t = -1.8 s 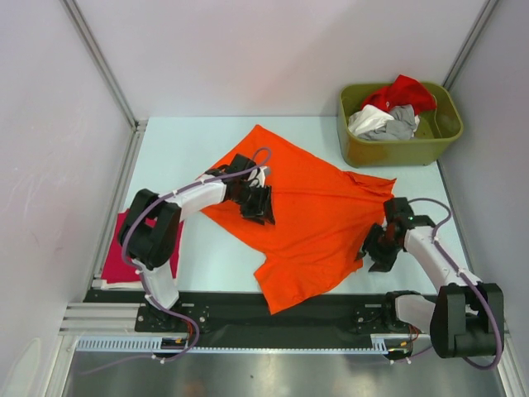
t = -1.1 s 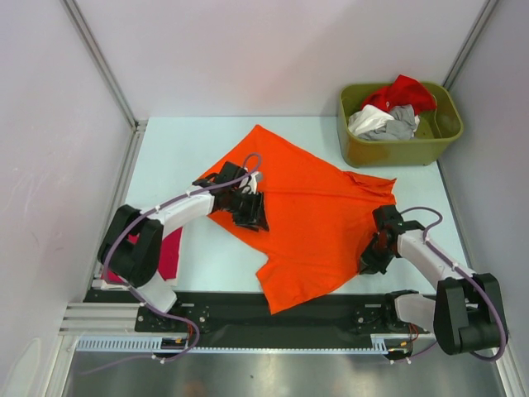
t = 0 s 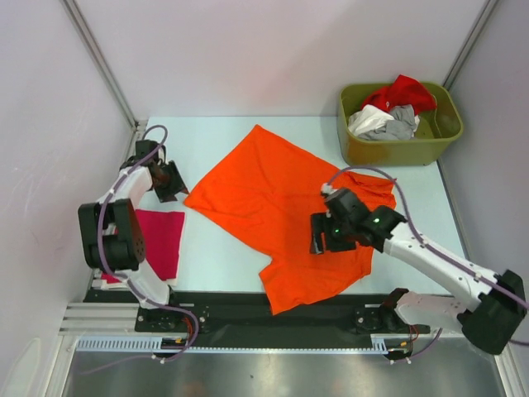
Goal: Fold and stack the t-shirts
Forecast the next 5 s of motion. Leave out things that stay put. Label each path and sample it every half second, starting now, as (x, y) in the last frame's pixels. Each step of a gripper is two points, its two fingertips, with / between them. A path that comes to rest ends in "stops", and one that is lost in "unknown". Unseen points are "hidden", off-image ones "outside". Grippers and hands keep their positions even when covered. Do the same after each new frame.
orange t-shirt: (295, 218) (295, 218) (295, 218) (295, 218) (295, 218) (295, 217) (297, 211) (298, 206) (299, 200) stops
robot's left gripper: (178, 199)/(188, 193) (179, 201)/(191, 196) (184, 203)/(188, 202) (186, 199)/(186, 199) (185, 198)/(185, 198) (184, 198)/(184, 198) (184, 198)/(184, 198) (188, 187)/(188, 187) (193, 163)/(193, 163) (206, 154)/(206, 154) (212, 154)/(212, 154)
robot's right gripper: (311, 251)/(330, 249) (288, 268)/(304, 261) (281, 277)/(299, 267) (271, 315)/(283, 299) (272, 318)/(281, 305) (274, 313)/(276, 309) (278, 296)/(278, 296) (311, 257)/(311, 257) (335, 240)/(335, 240) (339, 224)/(339, 224) (348, 216)/(348, 216)

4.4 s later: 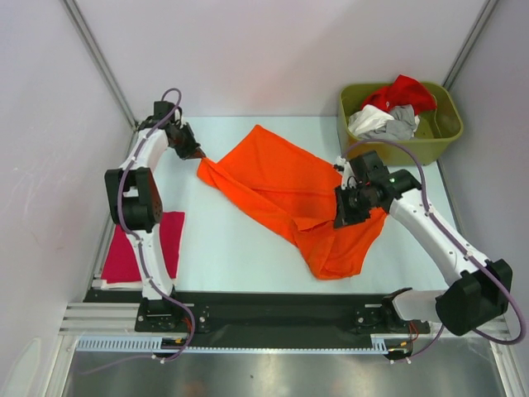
robot's left gripper: (204, 156)/(204, 156) (211, 154)/(211, 154) (219, 154)/(219, 154) (218, 157)/(220, 155) (199, 157)/(211, 151) (201, 169)/(213, 163) (208, 178)/(219, 170) (203, 181)/(213, 171) (204, 182)/(213, 173) (209, 176)/(210, 175) (205, 174)/(205, 174)
robot's right gripper: (336, 226)/(336, 226) (346, 218)/(346, 218) (350, 211)/(350, 211) (353, 204)/(353, 204) (353, 189)/(353, 189) (352, 187)/(355, 186) (354, 210)/(367, 214) (338, 259)/(355, 265) (337, 265)/(356, 269) (340, 263)/(351, 265) (346, 269)/(346, 269)

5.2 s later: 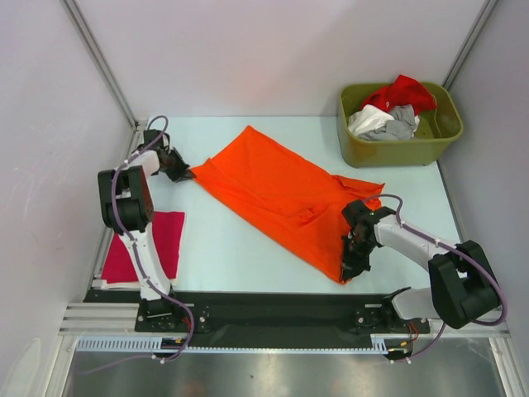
robot's left gripper: (194, 177)/(194, 177) (177, 175)/(188, 167) (270, 186)/(282, 187) (295, 210)/(309, 215) (300, 212)/(311, 216) (301, 214)/(306, 216) (299, 210)/(299, 210) (296, 207)/(296, 207) (300, 202)/(300, 202) stops
robot's right gripper: (342, 280)/(342, 280) (338, 275)/(350, 279) (343, 217)/(353, 222) (339, 204)/(350, 210) (336, 205)/(345, 210) (336, 210)/(341, 213) (338, 210)/(338, 210) (340, 205)/(340, 205) (345, 208)/(345, 208) (347, 206)/(347, 206) (348, 203)/(348, 203)

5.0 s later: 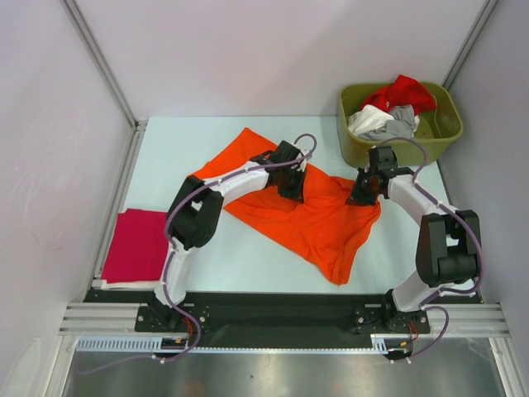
robot's left gripper: (302, 201)/(302, 201) (294, 201)/(302, 203) (218, 157)/(229, 156) (211, 161)/(223, 159) (206, 161)/(217, 160) (210, 164)/(214, 164) stops
robot's right gripper: (348, 202)/(348, 202) (349, 208)/(353, 210) (338, 211)/(351, 214) (328, 229)/(341, 232) (326, 229)/(339, 232) (329, 230)/(340, 234) (330, 236)/(342, 239) (331, 236)/(342, 239) (333, 241)/(342, 243) (330, 260)/(333, 260) (327, 264)/(337, 265)

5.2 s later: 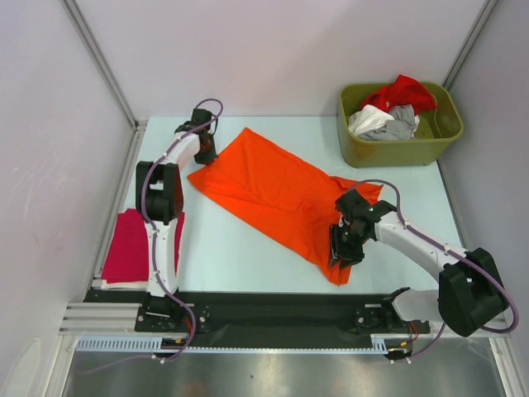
orange t-shirt: (289, 202) (289, 202) (289, 203) (290, 203) (290, 203) (290, 203) (290, 203) (290, 203) (290, 203) (284, 204) (279, 206)
robot's left gripper: (210, 164)/(210, 164) (210, 164)/(210, 164) (208, 161)/(208, 161) (208, 159)/(208, 159) (190, 160)/(206, 157) (187, 169)/(207, 164) (182, 182)/(200, 175) (193, 181)/(196, 179) (194, 180)/(194, 180) (191, 180)/(191, 180) (177, 186)/(178, 185)
robot's right gripper: (329, 266)/(339, 267) (334, 276)/(341, 277) (342, 277)/(342, 277) (342, 280)/(342, 280) (340, 271)/(348, 273) (341, 251)/(354, 254) (337, 254)/(349, 257) (336, 265)/(350, 270) (335, 278)/(344, 281) (341, 282)/(341, 282) (333, 279)/(338, 281)

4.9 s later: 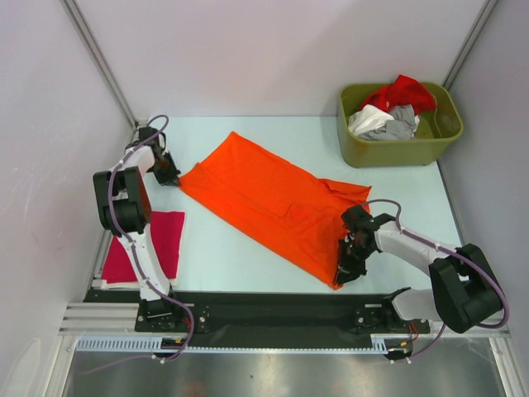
robot's left gripper: (179, 185)/(179, 185) (159, 177)/(172, 170) (207, 152)/(215, 144) (231, 141)/(235, 133) (219, 115)/(229, 111) (223, 127)/(236, 123) (233, 137)/(245, 134) (235, 144)/(248, 138) (206, 132)/(223, 125) (172, 182)/(188, 171) (172, 195)/(185, 184)
robot's right gripper: (335, 282)/(337, 283) (354, 219)/(370, 232) (374, 191)/(379, 199) (372, 188)/(377, 196) (368, 183)/(375, 191) (362, 179)/(369, 187) (362, 186)/(370, 194) (363, 190)/(370, 198) (359, 205)/(368, 214) (358, 215)/(369, 225) (358, 216)/(370, 227)

